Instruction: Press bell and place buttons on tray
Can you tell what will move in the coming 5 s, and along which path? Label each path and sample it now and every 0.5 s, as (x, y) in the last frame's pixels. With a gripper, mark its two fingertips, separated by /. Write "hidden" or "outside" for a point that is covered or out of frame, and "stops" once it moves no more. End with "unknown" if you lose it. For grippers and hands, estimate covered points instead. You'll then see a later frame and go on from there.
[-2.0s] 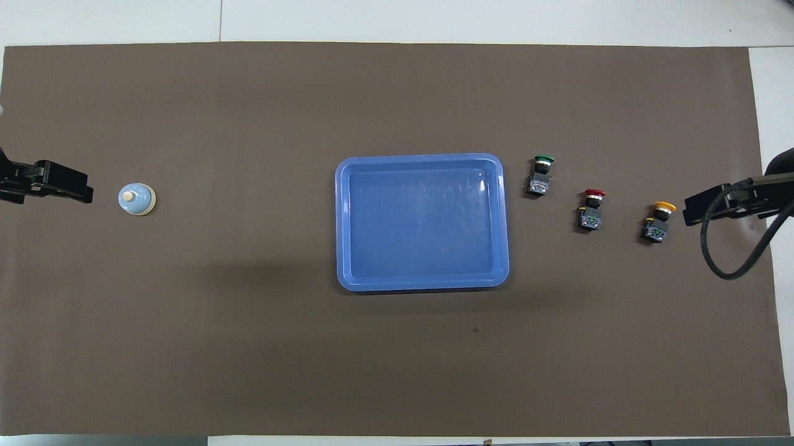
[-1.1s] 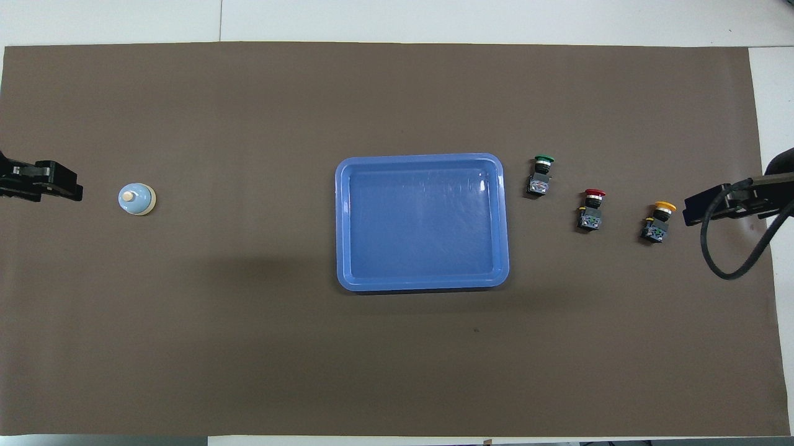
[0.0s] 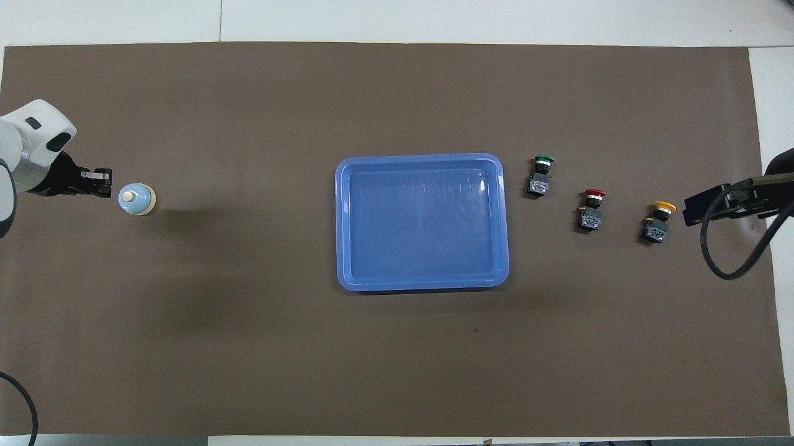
left gripper: (110, 191)/(109, 196) (122, 191)/(121, 195) (126, 191)/(125, 195) (125, 188)/(124, 192) (114, 183)/(112, 190) (99, 190)/(98, 200) (94, 201)/(93, 211) (108, 202)/(107, 212) (109, 208)/(106, 218) (108, 210)/(107, 222) (116, 209)/(114, 220)
right gripper: (684, 212)/(687, 224) (684, 212)/(687, 224) (684, 212)/(687, 224) (684, 212)/(687, 224) (684, 216)/(688, 228) (686, 225)/(690, 238) (684, 222)/(688, 234) (627, 193)/(630, 208) (531, 175)/(539, 192) (529, 179)/(549, 185) (531, 181)/(547, 184)

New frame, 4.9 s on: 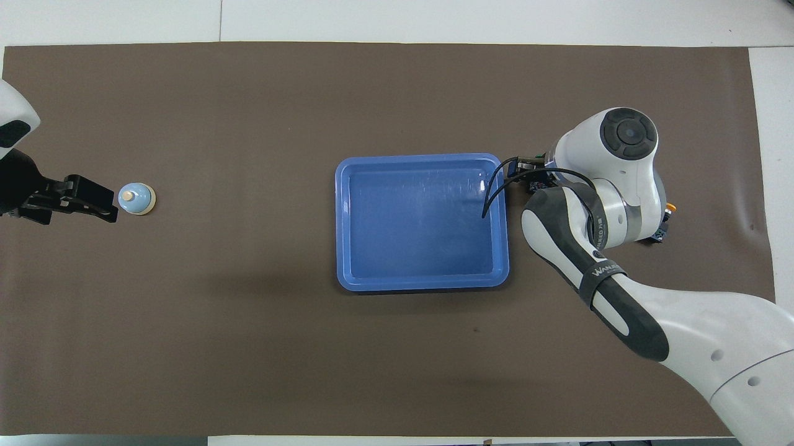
green push button: (540, 176) hidden hidden hidden hidden (463, 206) stops
red push button: hidden hidden (592, 209) (592, 209) (592, 209) hidden (592, 209) (592, 209) (592, 209) (589, 207) (517, 195)
right gripper: (531, 181)/(547, 185) (530, 180)/(546, 183) (489, 169)/(506, 172) (449, 201)/(465, 203) (452, 209)/(468, 210) (473, 192)/(494, 194) (549, 180)/(572, 185) (575, 202)/(600, 208) (581, 213)/(600, 217) (579, 212)/(596, 216) (507, 201)/(525, 204)

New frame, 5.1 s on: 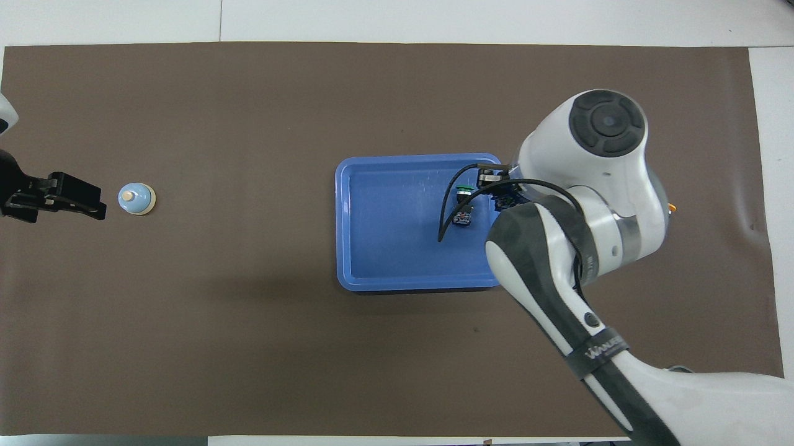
red push button: (502, 192) hidden hidden (424, 218) (424, 218) (424, 218) (424, 218) (424, 218) (424, 218) (424, 218) hidden
yellow push button: (659, 222) (659, 222) (659, 222) (659, 222) (659, 222) (659, 222) (659, 222) (659, 222) (638, 209) (582, 195) hidden
right gripper: (493, 198)/(510, 202) (419, 223)/(435, 226) (414, 224)/(432, 227) (439, 194)/(461, 199) (589, 173)/(610, 180) (627, 182)/(648, 191) (642, 219)/(665, 226) (647, 225)/(664, 232) (626, 214)/(643, 220) (526, 202)/(544, 207) (415, 209)/(433, 212)

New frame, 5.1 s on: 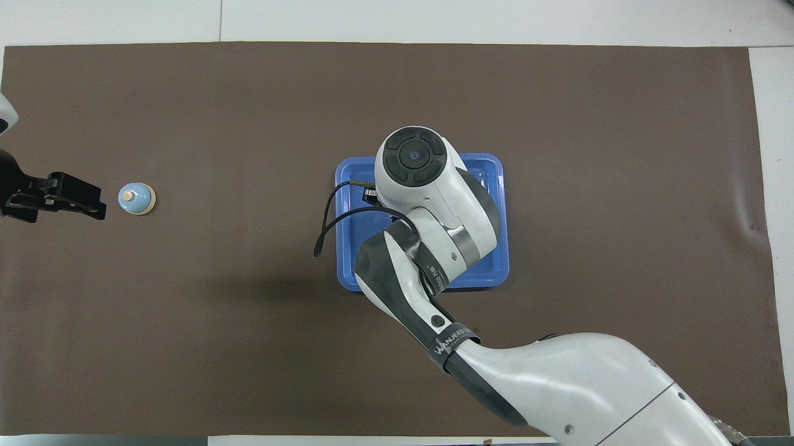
right gripper: (383, 211)/(401, 213) (377, 226)/(394, 227) (396, 212)/(414, 214) (425, 183)/(447, 188) (575, 174)/(586, 183) (657, 189)/(659, 201) (663, 198)/(667, 211) stops

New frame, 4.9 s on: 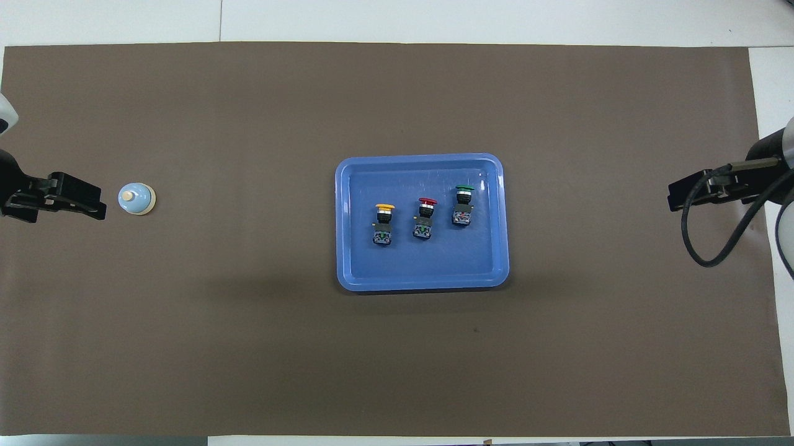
left gripper: (105, 206)/(104, 217) (105, 206)/(104, 217) (105, 205)/(103, 216) (90, 196)/(90, 206) (89, 190)/(89, 198) (115, 193)/(115, 198) (133, 192)/(131, 197) (129, 190)/(128, 194) (118, 188)/(117, 195) (102, 200)/(101, 210) (104, 206)/(102, 217)

